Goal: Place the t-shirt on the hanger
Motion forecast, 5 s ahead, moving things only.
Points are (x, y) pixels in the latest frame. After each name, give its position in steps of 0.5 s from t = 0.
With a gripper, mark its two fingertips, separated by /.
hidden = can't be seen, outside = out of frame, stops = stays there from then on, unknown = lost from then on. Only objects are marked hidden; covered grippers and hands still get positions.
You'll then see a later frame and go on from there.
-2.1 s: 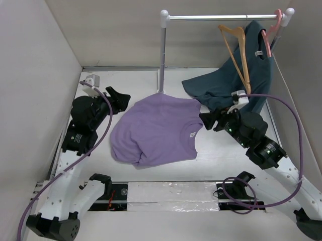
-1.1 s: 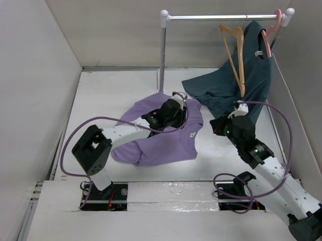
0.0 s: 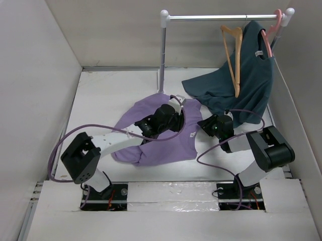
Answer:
robot's left gripper: (180, 121)/(185, 123) (181, 122)/(186, 124) (187, 118)/(192, 121) (194, 122)/(199, 125) (197, 119)/(202, 123) (199, 117)/(201, 120) (190, 114)/(191, 115) (153, 95)/(155, 95) (173, 109)/(175, 110) (183, 109)/(187, 111) (182, 114)/(189, 117)
robot's right gripper: (198, 122)/(201, 125) (199, 122)/(199, 122) (200, 119)/(200, 119) (203, 122)/(203, 122) (203, 124)/(203, 124) (204, 124)/(204, 124) (199, 122)/(199, 122) (165, 102)/(165, 102) (188, 112)/(188, 112) (193, 116)/(193, 116) (198, 117)/(198, 117)

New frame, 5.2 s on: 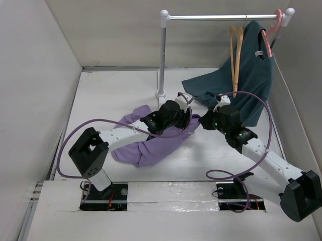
robot's left gripper: (184, 116)/(191, 120) (187, 119)/(193, 122) (188, 116)/(189, 117) (181, 114)/(182, 115) (183, 117)/(185, 118) (182, 120)/(183, 120) (185, 122)/(187, 123) stops
robot's right gripper: (199, 119)/(199, 119) (199, 122)/(199, 122) (200, 122)/(200, 122) (197, 119)/(197, 119) (205, 108)/(205, 108) (228, 50)/(242, 54) (232, 56)/(238, 58) (240, 54)/(241, 54) (240, 54)/(242, 55) (241, 57)/(243, 57) (244, 52)/(246, 53)

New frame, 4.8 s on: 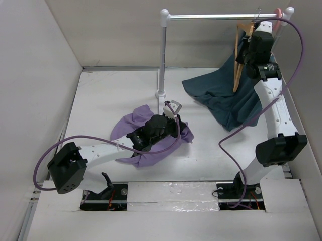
purple t-shirt: (150, 137) (151, 135) (152, 134) (151, 131) (150, 130) (148, 129) (148, 128) (146, 121) (145, 105) (148, 99) (160, 92)
wooden hanger: (242, 52) (233, 69) (221, 91) (218, 109) (216, 123) (216, 126) (203, 120) (184, 111) (175, 101) (179, 96) (190, 85)
robot's left gripper: (185, 123)/(187, 124) (185, 116)/(187, 116) (177, 97)/(179, 97) (174, 89)/(175, 90) (172, 88)/(173, 88) (171, 85)/(172, 85) (172, 89)/(173, 89) (156, 80)/(158, 80) (141, 75)/(142, 75) (161, 82)/(162, 82) (141, 79)/(154, 81)
robot's right gripper: (241, 52)/(243, 53) (240, 68)/(242, 68) (223, 94)/(224, 94) (219, 124)/(220, 124) (221, 128)/(223, 128) (218, 130)/(219, 130) (209, 122)/(210, 122) (176, 121)/(178, 120) (179, 110)/(181, 109) (181, 100)/(183, 100) (196, 95)/(197, 94)

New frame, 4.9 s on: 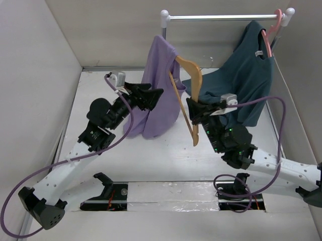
purple t-shirt: (157, 93) (169, 89) (164, 92) (156, 92) (156, 86) (158, 89) (159, 92) (159, 92) (158, 91) (160, 88) (164, 91)
wooden hanger: (184, 85) (205, 83) (197, 84) (176, 82) (175, 77) (175, 80) (175, 83) (173, 82) (166, 82) (170, 77) (173, 79)
robot's left gripper: (150, 83)/(162, 88) (155, 74)/(166, 77) (167, 73)/(169, 74) (165, 95)/(165, 96) (156, 94)/(161, 99) (152, 57)/(162, 61) (161, 53)/(168, 54) (170, 57)/(171, 57) (176, 72)/(177, 73) (166, 66)/(172, 73) (156, 49)/(164, 48)
robot's right gripper: (187, 97)/(189, 96) (208, 98)/(210, 97) (203, 99)/(204, 99) (180, 94)/(182, 93) (172, 90)/(174, 89) (180, 94)/(182, 93) (180, 95)/(181, 94) (178, 95)/(179, 94) (168, 88)/(170, 87) (175, 88)/(176, 87) (178, 91)/(179, 90)

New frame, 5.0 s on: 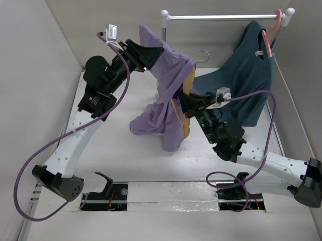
purple t-shirt: (164, 91) (162, 95) (158, 98) (155, 100) (153, 104) (154, 107) (155, 107) (155, 106) (156, 103) (158, 97) (158, 97)
wooden hanger: (173, 79) (170, 82) (162, 84) (157, 86) (154, 93) (154, 96) (156, 94) (156, 93) (158, 86) (161, 78) (158, 79)
robot's left gripper: (155, 48)/(163, 48) (161, 54)/(171, 49) (164, 55)/(172, 49) (158, 66)/(160, 64) (155, 77)/(157, 75) (157, 85)/(159, 84) (158, 84)/(159, 83) (159, 82)/(160, 80) (159, 76)/(158, 75) (163, 62)/(161, 60) (160, 61)/(158, 59)
robot's right gripper: (178, 91)/(179, 90) (174, 93)/(176, 93) (168, 90)/(169, 89) (157, 103)/(158, 102) (156, 112)/(157, 112) (159, 118)/(170, 111) (176, 131)/(182, 127) (174, 125)/(183, 120) (172, 131)/(172, 131) (171, 137)/(171, 137) (161, 140)/(161, 140)

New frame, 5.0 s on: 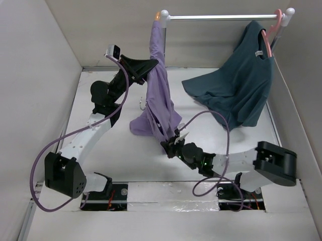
purple t-shirt: (158, 97) (158, 128) (159, 137) (160, 139) (160, 138) stops
wooden hanger: (157, 79) (156, 113) (156, 130) (156, 130) (157, 128) (157, 128) (157, 128) (157, 127) (157, 126) stops
robot's left gripper: (159, 61)/(157, 59) (159, 97)/(158, 94) (159, 114)/(159, 111) (159, 114)/(158, 110) (160, 114)/(160, 111) (161, 114)/(160, 111) (161, 114)/(160, 111) (161, 115)/(160, 112) (161, 115)/(161, 112) (161, 113)/(160, 110) (160, 110)/(159, 108)
robot's right gripper: (161, 142)/(161, 142) (155, 148)/(155, 148) (151, 168)/(162, 160) (166, 136)/(167, 136) (157, 133)/(161, 130) (158, 130)/(161, 127) (156, 131)/(158, 130) (160, 110)/(160, 110) (158, 110)/(160, 110) (164, 123)/(164, 123) (158, 148)/(165, 143)

